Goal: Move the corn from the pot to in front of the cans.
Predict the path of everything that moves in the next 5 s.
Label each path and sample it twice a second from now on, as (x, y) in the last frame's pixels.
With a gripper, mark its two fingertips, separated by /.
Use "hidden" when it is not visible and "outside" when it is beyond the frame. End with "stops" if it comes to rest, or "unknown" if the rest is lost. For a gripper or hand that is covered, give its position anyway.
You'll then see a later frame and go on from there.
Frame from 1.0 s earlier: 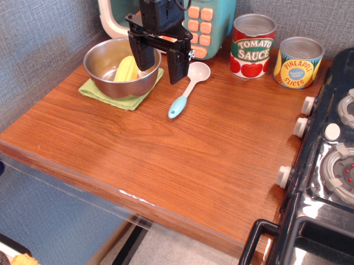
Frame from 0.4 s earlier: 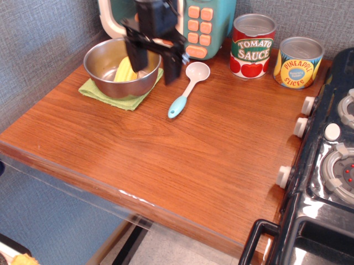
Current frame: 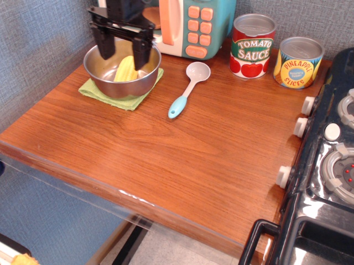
yellow toy corn: (126, 72) (126, 72) (124, 71) (168, 48) (222, 60) (241, 88) (259, 116) (248, 110) (244, 108) stops
black robot gripper: (107, 58)/(139, 69) (103, 76)/(135, 83) (110, 81)/(137, 83) (155, 53)/(181, 61) (208, 60)/(235, 72) (225, 91)/(252, 102) (243, 121)/(270, 132) (230, 108)/(261, 122) (235, 84)/(273, 100) (212, 77)/(250, 91) (208, 76)/(244, 89)

